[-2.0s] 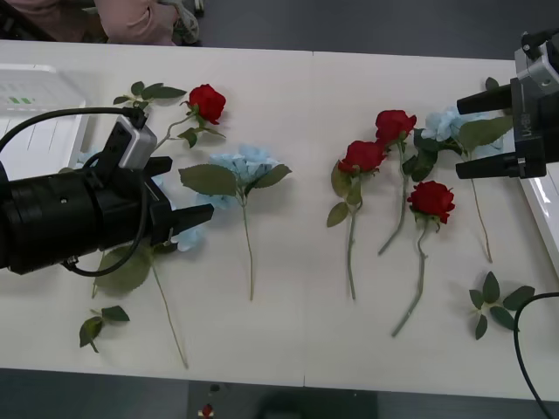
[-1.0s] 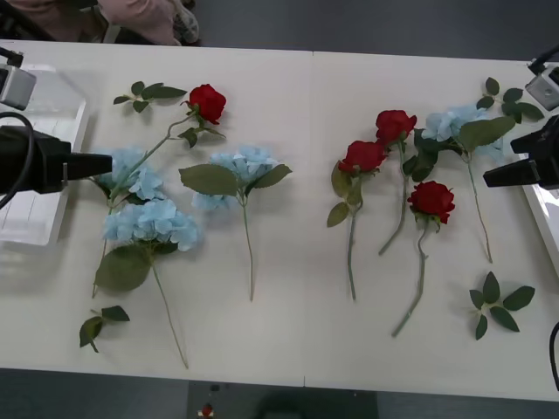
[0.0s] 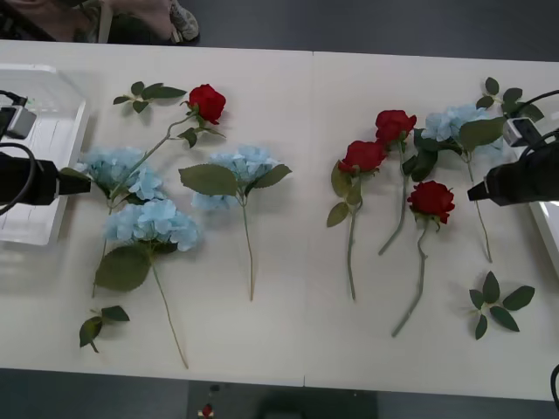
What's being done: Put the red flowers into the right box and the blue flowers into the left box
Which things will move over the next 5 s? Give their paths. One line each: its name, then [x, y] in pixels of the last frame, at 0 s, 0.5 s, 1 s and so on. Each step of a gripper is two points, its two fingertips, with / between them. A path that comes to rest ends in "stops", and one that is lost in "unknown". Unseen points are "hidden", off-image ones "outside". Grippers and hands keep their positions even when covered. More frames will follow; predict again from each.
blue hydrangea: [116, 184] [116, 184] [118, 184] [118, 184] [118, 181] [118, 176] [57, 125] [3, 125] hidden [5, 140] [4, 143]
blue hydrangea: [467, 142] [467, 142] [469, 141] [470, 131] [454, 79] [402, 28] [304, 13] [263, 13] stops
red rose: [187, 127] [187, 127] [187, 127] [187, 127] [188, 125] [192, 120] [197, 107] [189, 119] stops
robot's left gripper: [89, 189]/[52, 183] [113, 205]/[75, 198] [132, 209]/[93, 200] [139, 211]/[104, 203] [128, 212]/[127, 211] [118, 193]/[118, 193] [49, 150]/[49, 150] outside outside outside [20, 121]/outside
robot's right gripper: [476, 203]/[521, 197] [459, 205]/[502, 198] [473, 202]/[491, 198] [482, 197]/[482, 197] [473, 149]/[473, 149] [394, 104]/[394, 104] [293, 38]/[293, 38] [252, 49]/[252, 49] stops

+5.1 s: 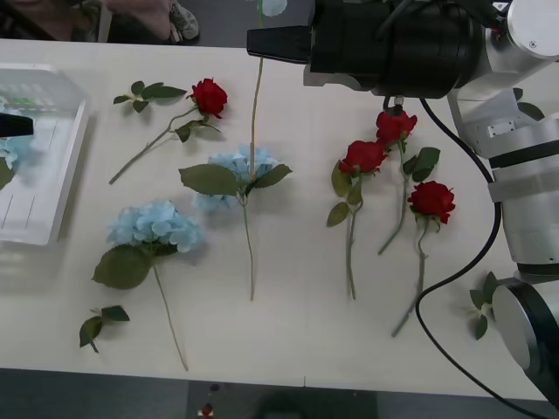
blue hydrangea: [262, 13] [262, 13] [262, 13] [262, 13] [261, 13] [221, 15] [94, 20] hidden [3, 48] [3, 94] [40, 138]
robot's left gripper: [31, 131]/[2, 120] [140, 185]/[115, 165] [235, 183]/[210, 165] [298, 164]/[269, 148] [283, 156]/[282, 155] [271, 157]/[271, 157] [123, 123]/[122, 123] outside outside outside outside
robot's right gripper: [251, 50]/[252, 50] [251, 50]/[251, 50] [251, 50]/[252, 50] [251, 50]/[252, 50] [251, 50]/[252, 50] [248, 41]/[254, 57] [248, 40]/[256, 63] [318, 110]/[339, 125] [384, 183]/[424, 200] [419, 221]/[470, 236] [426, 225]/[475, 240]

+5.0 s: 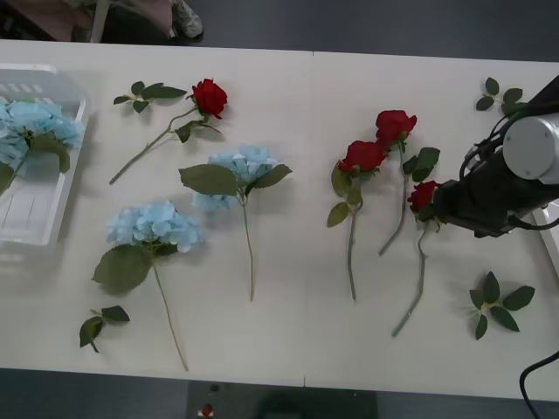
red rose: [189, 119] [189, 119] [189, 119] [189, 119] [189, 119] [189, 119] [189, 119] [189, 119] [189, 118] [191, 112] [199, 110]
red rose: [426, 225] [426, 225] [426, 225] [428, 226] [444, 216] [491, 173] hidden hidden hidden [557, 170] [557, 170]
robot's left gripper: outside outside [0, 114]/outside [89, 106]/[52, 86] [135, 124]/[100, 100] [152, 147]/[118, 124] [165, 172]/[133, 152] [167, 171]/[134, 156] [155, 167]/[148, 164] [154, 165]/[153, 165] [170, 141]/[170, 141]
robot's right gripper: [426, 225]/[475, 240] [422, 237]/[469, 250] [418, 240]/[464, 250] [426, 244]/[444, 248] [434, 239]/[434, 239] [513, 185]/[514, 185] outside outside outside [532, 152]/outside [438, 149]/[481, 156]

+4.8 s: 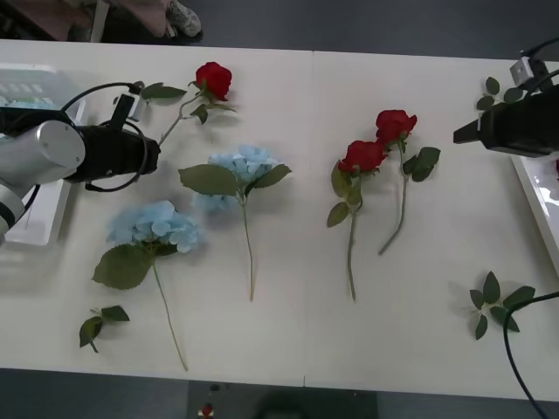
red rose: [195, 104] [205, 119] [199, 125] [200, 125] [202, 127] [205, 118] [197, 74] [189, 31] [323, 33] [415, 49] [437, 52]
red rose: [404, 157] [404, 157] [404, 157] [404, 157] [409, 154] [419, 148] hidden hidden hidden hidden hidden
robot's left gripper: [160, 151]/[160, 151] [153, 147]/[153, 146] [158, 150]/[131, 139] [180, 138]/[153, 124] [195, 156]/[169, 143] [193, 159]/[187, 157] [187, 153]/[187, 153] [184, 72]/[184, 72] [318, 81]/[317, 81] [402, 100]/[401, 100] [424, 95]/[424, 95]
robot's right gripper: [461, 147]/[505, 155] [404, 153]/[447, 156] [387, 173]/[428, 172] [386, 181]/[421, 179] [406, 182]/[407, 182] [434, 164]/[434, 164] [555, 134]/[556, 134] outside outside outside [544, 179]/outside

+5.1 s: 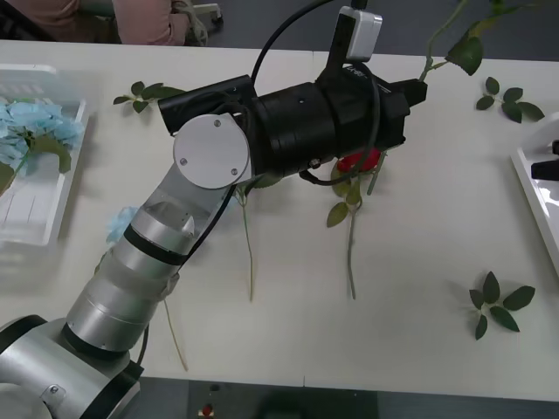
red rose: [441, 52] [441, 52] [441, 52] [441, 52] [442, 52] [450, 49] [458, 45] hidden hidden hidden hidden
robot's left gripper: [424, 95]/[424, 95] [424, 95]/[424, 95] [424, 95]/[424, 95] [424, 95]/[424, 95] [424, 96]/[423, 95] [436, 104]/[410, 89] [442, 114]/[393, 87] [271, 171]/[252, 137] [171, 217]/[148, 208] [127, 239]/[92, 236] [169, 256]/[132, 247]
robot's right gripper: [537, 177]/[557, 157] [510, 146]/[494, 143] [439, 161]/[421, 166] [364, 164]/[358, 167] [364, 166]/[363, 166] [364, 166]/[364, 166] [378, 159]/[378, 159] [483, 155]/[483, 155] outside outside outside

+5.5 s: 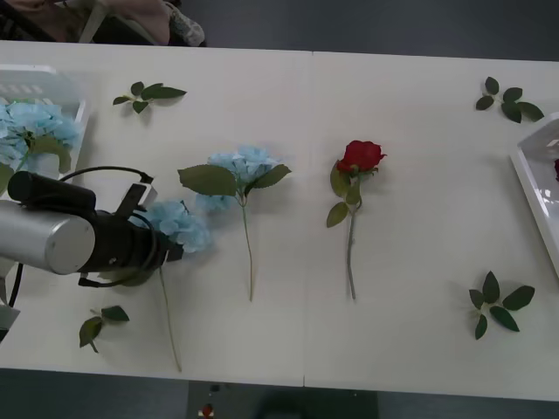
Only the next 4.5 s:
blue hydrangea: [157, 250] [108, 213] [59, 177] [18, 153] [13, 177] [10, 192] stops
red rose: [354, 188] [354, 188] [354, 188] [354, 188] [354, 188] [357, 187] [365, 186] [370, 185] hidden hidden
robot's left gripper: [181, 255]/[143, 244] [166, 257]/[162, 255] [142, 247]/[141, 246] outside outside outside [74, 169]/[24, 167] [191, 188]/[150, 197] [248, 204]/[207, 215] [270, 201]/[229, 207]
robot's right gripper: outside [512, 179]/[556, 182] [418, 175]/[464, 176] [366, 178]/[409, 176] [363, 193]/[406, 188] [356, 199]/[397, 194] [367, 199]/[386, 197] [379, 193]/[379, 193] [487, 157]/[487, 157] outside

